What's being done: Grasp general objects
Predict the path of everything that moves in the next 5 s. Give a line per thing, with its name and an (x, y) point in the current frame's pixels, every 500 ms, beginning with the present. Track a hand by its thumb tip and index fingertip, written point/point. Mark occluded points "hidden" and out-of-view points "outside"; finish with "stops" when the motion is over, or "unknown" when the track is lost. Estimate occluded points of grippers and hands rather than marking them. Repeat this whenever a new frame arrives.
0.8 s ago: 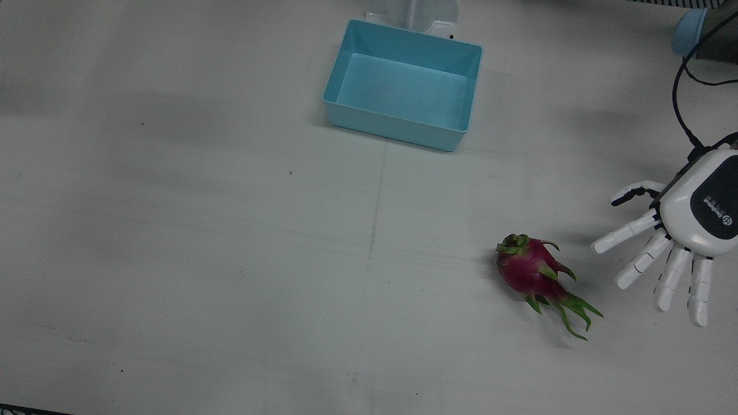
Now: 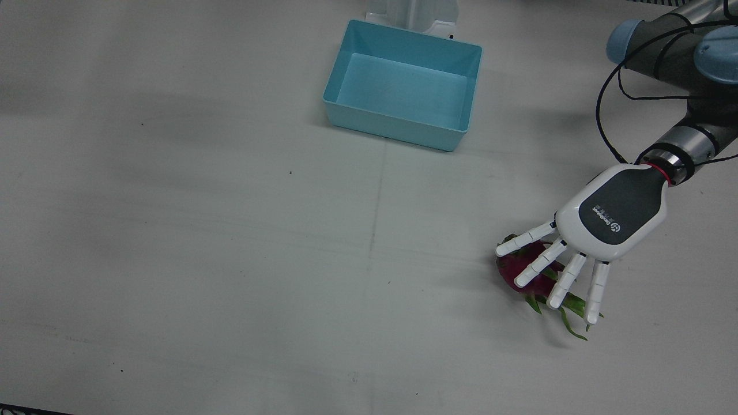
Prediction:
white five-fingered robot hand: (556, 224)/(497, 252) (549, 220)/(484, 246) (542, 222)/(473, 247) (534, 226)/(462, 253) (530, 232)/(457, 261) (534, 240)/(462, 271) (535, 245)/(466, 281) (528, 244)/(467, 289) (522, 242)/(473, 292) (516, 240)/(484, 289) (508, 238)/(492, 285)

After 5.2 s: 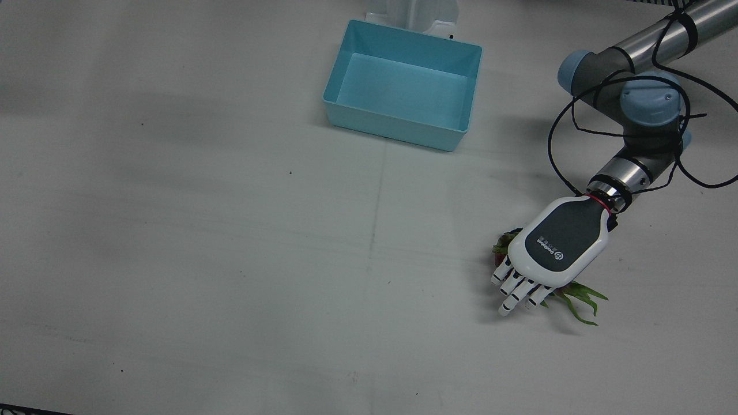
pink dragon fruit: (532, 265) (530, 261) (517, 254) (502, 236) (486, 200) (458, 146) (440, 113) (425, 88) (411, 64) (404, 59) (400, 65)
white five-fingered robot hand: (504, 237)/(495, 282) (502, 227)/(493, 281) (489, 222)/(479, 275) (473, 206)/(461, 259) (457, 167)/(444, 226) (438, 112)/(419, 174) (423, 78)/(402, 140) (409, 53)/(387, 114) (396, 28)/(373, 88) (406, 19)/(367, 84) (428, 17)/(364, 93)

